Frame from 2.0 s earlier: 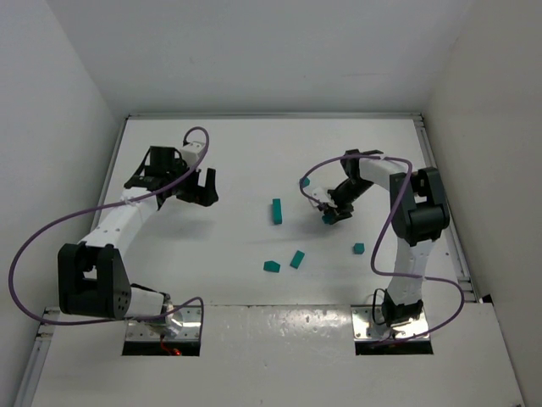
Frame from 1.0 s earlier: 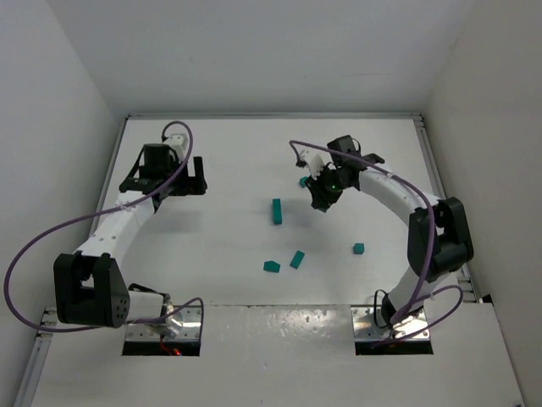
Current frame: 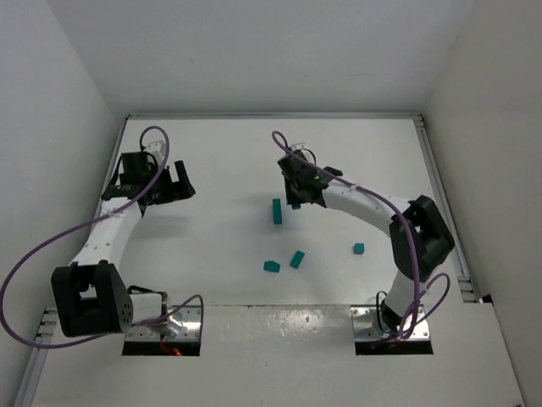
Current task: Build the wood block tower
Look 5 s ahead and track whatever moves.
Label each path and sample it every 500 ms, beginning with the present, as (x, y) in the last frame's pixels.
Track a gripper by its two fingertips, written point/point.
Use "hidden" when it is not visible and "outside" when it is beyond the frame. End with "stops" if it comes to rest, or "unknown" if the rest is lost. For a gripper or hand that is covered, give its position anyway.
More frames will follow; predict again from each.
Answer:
small teal cube: (296, 204) hidden hidden (277, 210) stops
robot's right gripper: (291, 197)/(298, 196) (275, 205)/(281, 203) (270, 206)/(276, 205) (275, 203)/(281, 202) (274, 202)/(281, 201) (274, 203)/(281, 203) (275, 204)/(282, 203) (273, 204)/(281, 203) (271, 205)/(282, 204) (267, 206)/(286, 205) (260, 203)/(286, 198)

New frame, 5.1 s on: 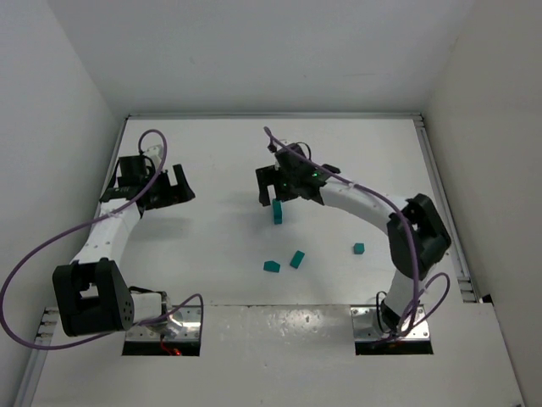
small teal cube: hidden (304, 181) (304, 181) (304, 181) (306, 182) (307, 184) (294, 185) (281, 195) (276, 198) stops
robot's left gripper: (168, 200)/(193, 195) (173, 188)/(198, 187) (172, 182)/(197, 181) (172, 182)/(197, 181) (172, 182)/(197, 181) (164, 187)/(191, 185) (161, 197)/(188, 193) stops
robot's right gripper: (261, 199)/(287, 192) (306, 158)/(315, 154) (300, 182)/(316, 175) (302, 185)/(316, 179) (301, 182)/(307, 179) (307, 180)/(313, 179) (294, 189)/(301, 188) (275, 196)/(282, 195) stops

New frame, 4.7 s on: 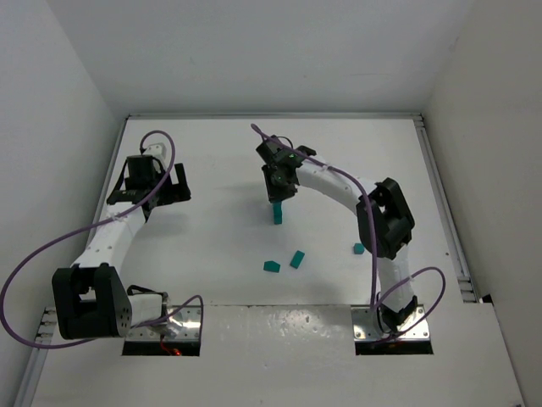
robot's right gripper: (273, 200)/(280, 198) (273, 199)/(280, 197) (272, 201)/(279, 200) (273, 200)/(280, 199) (273, 200)/(280, 200) (272, 201)/(280, 200) (273, 201)/(281, 200) (271, 202)/(283, 201) (263, 204)/(286, 201) (295, 230)/(314, 215) (354, 256)/(354, 239)

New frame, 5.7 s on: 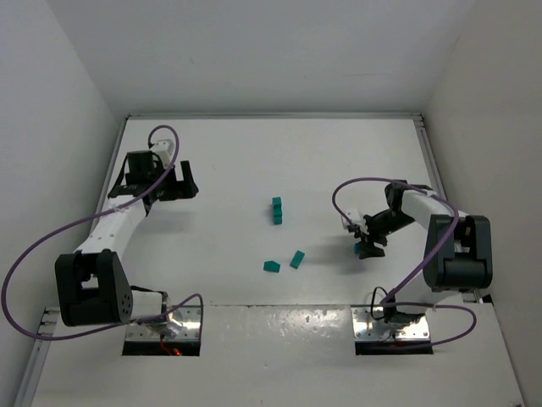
small teal cube: (359, 248) (359, 248) (359, 248) hidden hidden hidden hidden hidden hidden (281, 211) (279, 209)
robot's right gripper: (358, 258)/(354, 239) (357, 256)/(354, 240) (356, 252)/(355, 247) (331, 240)/(332, 234) (305, 225)/(311, 222) (280, 215)/(286, 213) (273, 214)/(279, 213) (277, 209)/(283, 207) stops

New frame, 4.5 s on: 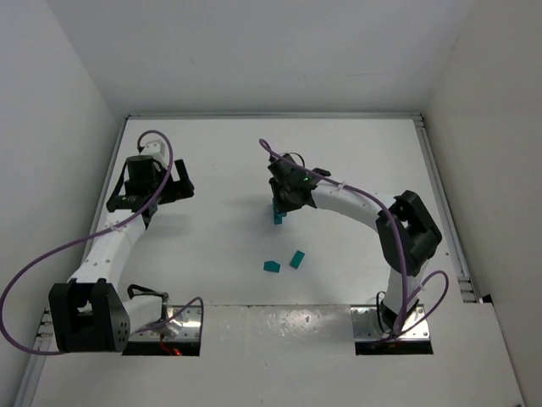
robot's right gripper: (278, 210)/(284, 208) (276, 208)/(281, 206) (276, 210)/(281, 209) (275, 210)/(281, 208) (275, 208)/(281, 207) (276, 208)/(281, 207) (276, 206)/(281, 205) (276, 206)/(282, 205) (275, 206)/(282, 205) (266, 208)/(287, 205) (277, 223)/(299, 212)

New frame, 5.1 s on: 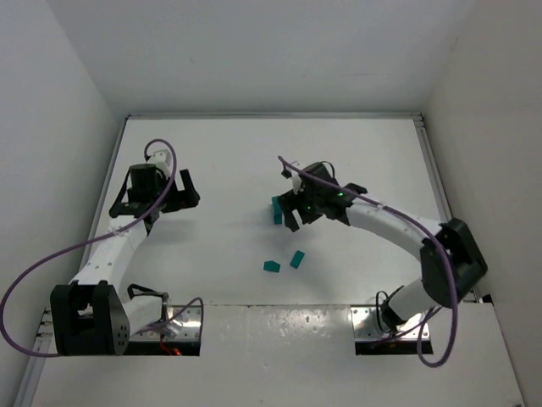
robot's left gripper: (172, 200)/(199, 196) (209, 215)/(224, 215) (235, 214)/(242, 214) (246, 211)/(260, 209) (251, 207)/(269, 205) (252, 205)/(271, 203) (253, 204)/(272, 203) (251, 204)/(270, 202) (205, 194)/(226, 189) (185, 200)/(211, 195) (181, 200)/(208, 196)
robot's right gripper: (286, 223)/(306, 211) (326, 203)/(332, 202) (333, 201)/(339, 200) (334, 198)/(341, 197) (334, 198)/(341, 197) (333, 198)/(340, 198) (333, 198)/(340, 198) (333, 198)/(339, 198) (319, 229)/(335, 219) (306, 273)/(317, 252) (298, 271)/(310, 247)

